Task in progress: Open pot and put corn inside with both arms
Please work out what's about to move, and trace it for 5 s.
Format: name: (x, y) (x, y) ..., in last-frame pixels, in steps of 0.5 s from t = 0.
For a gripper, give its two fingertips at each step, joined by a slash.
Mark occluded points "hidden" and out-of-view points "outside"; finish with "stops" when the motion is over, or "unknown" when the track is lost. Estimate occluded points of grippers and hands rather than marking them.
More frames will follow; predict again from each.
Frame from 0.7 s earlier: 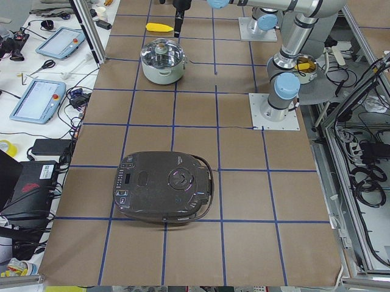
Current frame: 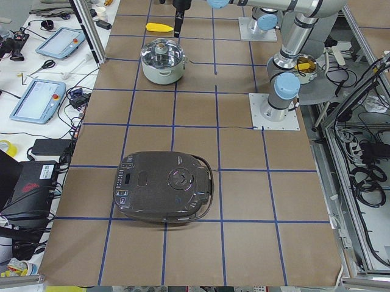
robot's left gripper: (176, 38)/(178, 26) (177, 40)/(179, 28) (179, 42)/(181, 30) (184, 42)/(185, 30) (184, 43)/(184, 31) (179, 39)/(180, 27) (170, 34)/(171, 22) (162, 42)/(163, 31) (160, 50)/(161, 40) (161, 54)/(162, 44) (162, 54)/(163, 47)
robot's right gripper: outside outside outside outside outside outside (174, 4)/outside (165, 18)/(168, 10) (161, 29)/(163, 22) (159, 34)/(162, 27) (159, 35)/(161, 31)

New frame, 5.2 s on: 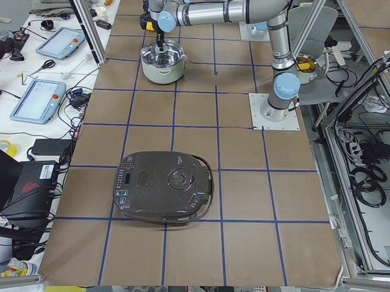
glass pot lid: (162, 52) (160, 51) (159, 71) (158, 92) (164, 110) (169, 123) (172, 124) stops
yellow corn cob: (159, 27) hidden hidden (161, 21) (163, 37) (164, 50) (165, 59) (164, 61) stops
robot's left gripper: (162, 53)/(162, 46) (160, 50)/(161, 44) (154, 57)/(155, 50) (158, 89)/(158, 82) (164, 116)/(164, 108) (170, 122)/(170, 115) (172, 123)/(172, 115) (168, 120)/(168, 109) (163, 87)/(162, 76) (174, 53)/(174, 42) (183, 40)/(183, 29)
robot's right gripper: (159, 34)/(160, 31) (157, 24)/(159, 21) (158, 18)/(160, 15) (163, 30)/(164, 27) (162, 45)/(163, 41) (166, 58)/(166, 55) (166, 61)/(166, 53) (164, 41)/(164, 31) (168, 4)/outside outside outside

